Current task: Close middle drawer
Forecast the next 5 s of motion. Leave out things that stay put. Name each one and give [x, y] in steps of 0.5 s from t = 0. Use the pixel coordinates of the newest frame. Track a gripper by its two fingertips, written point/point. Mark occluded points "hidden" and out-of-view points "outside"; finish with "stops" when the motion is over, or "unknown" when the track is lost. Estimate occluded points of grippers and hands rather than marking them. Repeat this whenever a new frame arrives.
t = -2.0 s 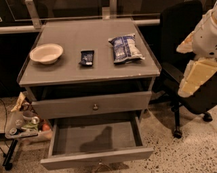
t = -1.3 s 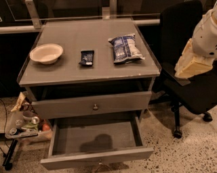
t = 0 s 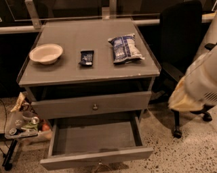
robot gripper: [169, 102]/[170, 106] [162, 125]/[163, 130] [162, 132]/[163, 138] [152, 146]/[153, 151] [142, 159]/[143, 164] [134, 168]/[135, 172] [132, 167]/[132, 172] [131, 166]/[131, 170] [127, 162]/[127, 166] [129, 162]/[129, 165] [130, 160]/[130, 163]

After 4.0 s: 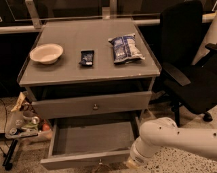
grey wooden drawer: [97, 139] [97, 139] [97, 139] [97, 138] [97, 137] [97, 135] [97, 134] [97, 134] [96, 130] [96, 127] [96, 126]
robot gripper: [127, 162]/[127, 166] [129, 162]/[129, 165] [130, 160]/[130, 163] [131, 157]/[131, 161] [131, 154]/[131, 158] [130, 152]/[130, 155] [130, 152]/[130, 155] [132, 148]/[129, 158] [135, 138]/[127, 166] [135, 139]/[128, 165] [132, 146]/[129, 160]

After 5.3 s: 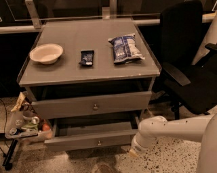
grey wooden drawer: [96, 126] [96, 126] [96, 125] [96, 123] [96, 122] [96, 121] [95, 117] stops
robot gripper: [130, 152]/[130, 155] [128, 144]/[128, 147] [126, 138]/[126, 141] [126, 136]/[126, 139] [126, 135]/[126, 138] [127, 132]/[125, 141] [131, 124]/[122, 149] [130, 125]/[123, 148] [129, 129]/[124, 144] [126, 135]/[126, 138] [125, 131]/[125, 134]

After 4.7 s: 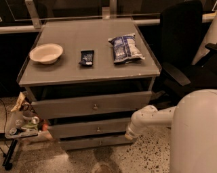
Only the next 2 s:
robot gripper: [126, 134]/[126, 138] [125, 130]/[125, 132] [124, 127]/[124, 130] stops

